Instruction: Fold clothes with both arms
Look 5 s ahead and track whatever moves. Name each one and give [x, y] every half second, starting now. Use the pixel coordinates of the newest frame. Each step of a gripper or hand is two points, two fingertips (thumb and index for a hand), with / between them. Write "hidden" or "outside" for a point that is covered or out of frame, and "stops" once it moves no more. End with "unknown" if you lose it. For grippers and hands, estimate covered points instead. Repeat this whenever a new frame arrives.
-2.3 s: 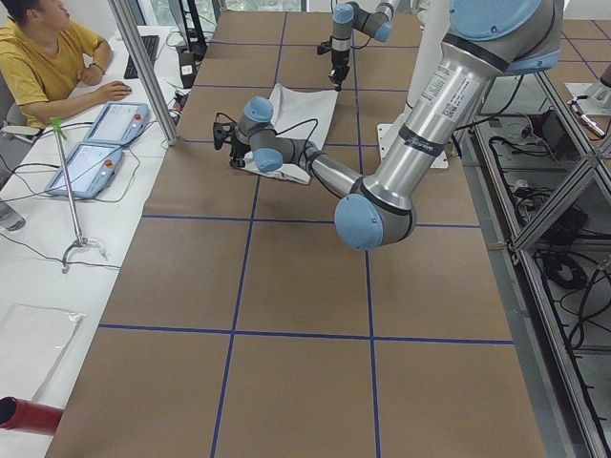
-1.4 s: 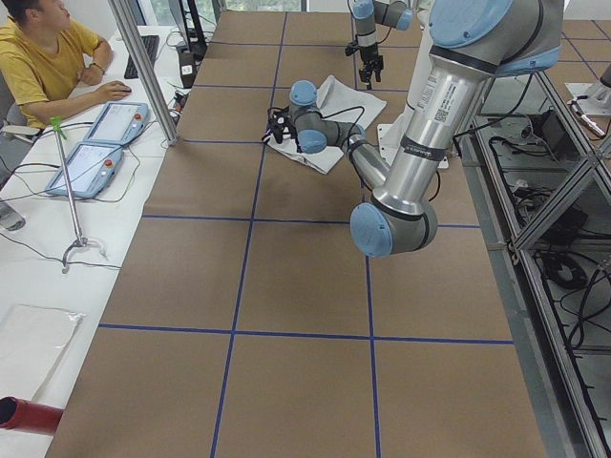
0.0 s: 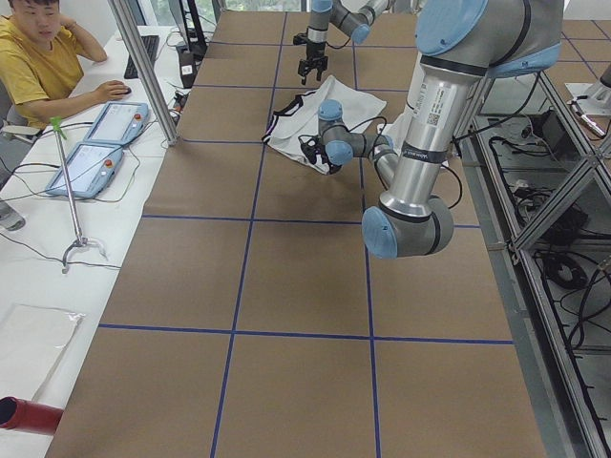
white shirt with black trim: [325, 122] [324, 122] [324, 122] [312, 127] [295, 135] [279, 143] [274, 147] stops
hand on the left: [57, 23]/[52, 16] [56, 21]/[50, 15] [54, 20]/[48, 13] [53, 19]/[47, 12] [53, 19]/[47, 12] [53, 18]/[47, 12] [53, 18]/[47, 11] [50, 15]/[43, 8] stops
robot's left gripper: [332, 173]/[324, 163] [331, 174]/[324, 165] [325, 172]/[323, 170] [304, 172]/[303, 171] [257, 160]/[257, 159] [215, 150]/[215, 150] [209, 146]/[207, 141] [229, 152]/[226, 140] [234, 158]/[232, 146] stops
robot's right gripper: [305, 86]/[318, 82] [305, 86]/[318, 82] [305, 87]/[318, 83] [304, 87]/[318, 83] [304, 87]/[318, 83] [304, 86]/[318, 83] [302, 88]/[315, 84] [307, 105]/[316, 100] [319, 119]/[319, 108] [321, 127]/[317, 114] [317, 124]/[311, 110]

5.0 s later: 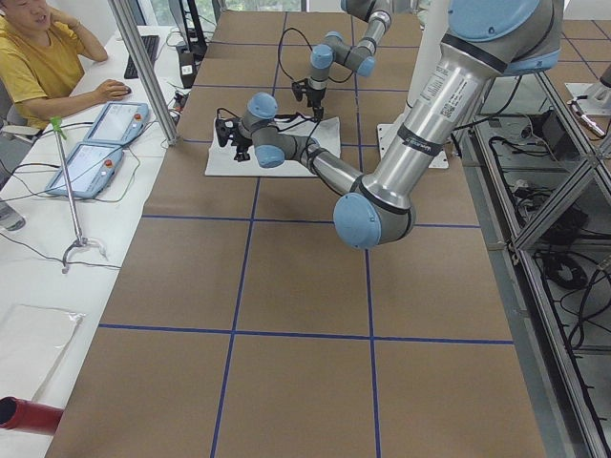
robot's left gripper: [236, 159]/[234, 146] [237, 158]/[234, 145] [241, 160]/[238, 146] [245, 161]/[242, 148] [246, 161]/[243, 147] [249, 158]/[246, 144] [252, 154]/[249, 140] stops
robot's right gripper: [317, 123]/[310, 109] [307, 107]/[300, 93] [296, 112]/[291, 98] [281, 130]/[277, 116] [268, 125]/[265, 110] [261, 113]/[259, 99] [277, 109]/[282, 98] [300, 118]/[313, 112] [315, 121]/[330, 116] [323, 123]/[337, 119] [324, 126]/[339, 121]

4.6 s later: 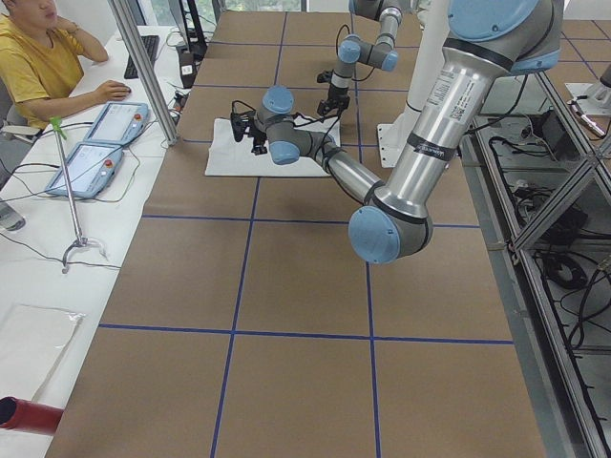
white shirt with black trim: [274, 147] [274, 147] [274, 147] [274, 147] [277, 146] [280, 145] [282, 144] [282, 144] [282, 144] [284, 144] [290, 143]
robot's left gripper: [253, 152]/[251, 138] [254, 153]/[251, 139] [254, 154]/[251, 140] [254, 153]/[251, 140] [255, 152]/[252, 139] [288, 150]/[283, 136] [328, 155]/[321, 144] [345, 166]/[337, 156] [352, 173]/[345, 163] [353, 174]/[347, 167] [350, 167]/[350, 167]
robot's right gripper: [323, 124]/[338, 120] [324, 126]/[339, 122] [324, 130]/[338, 126] [330, 130]/[333, 129] [332, 127]/[333, 127] [335, 122]/[336, 122] stops

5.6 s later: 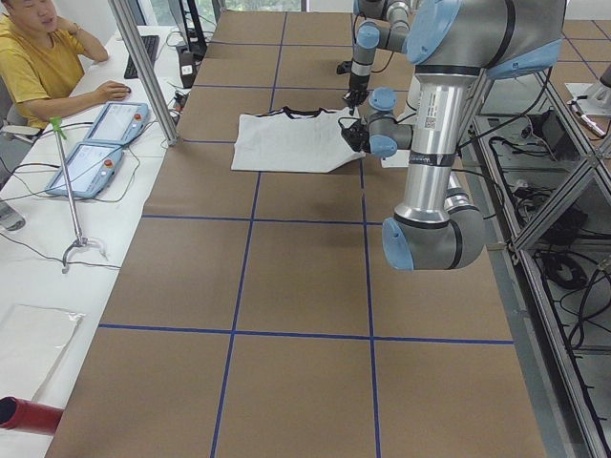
white shirt with black trim: [296, 141] [297, 140] [291, 139] [282, 139] stops
hand on the left: [53, 27]/[47, 20] [54, 27]/[47, 20] [54, 27]/[47, 20] [53, 27]/[47, 20] [53, 25]/[46, 19] [52, 24]/[45, 18] [53, 27]/[48, 27] [55, 31]/[51, 38] stops
robot's left gripper: [359, 150]/[359, 150] [361, 136]/[361, 136] [322, 126]/[322, 126] [292, 126]/[292, 126] [271, 130]/[271, 129] [253, 138]/[253, 137] [234, 151]/[231, 139] [227, 155]/[226, 144] [218, 183]/[222, 171] [204, 230]/[219, 208] [190, 272]/[209, 246]
robot's right gripper: [352, 116]/[353, 115] [353, 107]/[354, 106] [321, 93]/[322, 92] [295, 93]/[296, 93] [278, 100]/[280, 100] [264, 106]/[267, 105] [236, 94]/[249, 90] [234, 82]/[247, 75] [249, 59]/[255, 50] [267, 39]/[270, 31] [278, 17]/[280, 9]

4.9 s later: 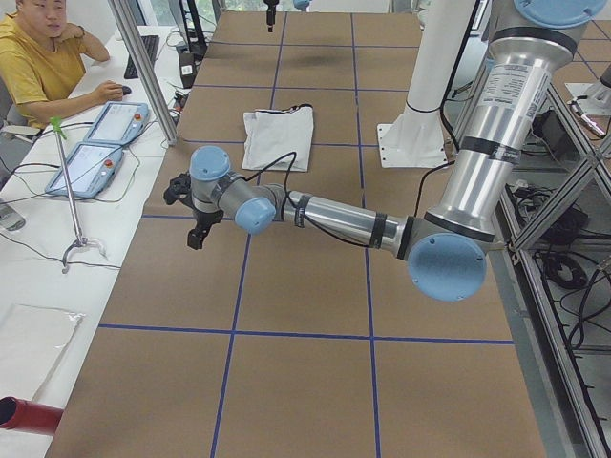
robot's left gripper: [193, 264]/[212, 240] [190, 283]/[209, 254] [194, 284]/[212, 256] [199, 286]/[217, 257] [199, 286]/[217, 258] [199, 283]/[217, 255] [199, 281]/[217, 253] [198, 280]/[217, 252] [199, 282]/[218, 254] [204, 290]/[222, 262] [203, 287]/[221, 259]
robot's right gripper: [276, 22]/[277, 15] [291, 13]/[291, 4] [293, 14]/[293, 6] [292, 14]/[292, 5] [291, 13]/[291, 4] [291, 12]/[291, 4] [291, 12]/[291, 4] [292, 11]/[292, 3] [295, 13]/[296, 5] stops

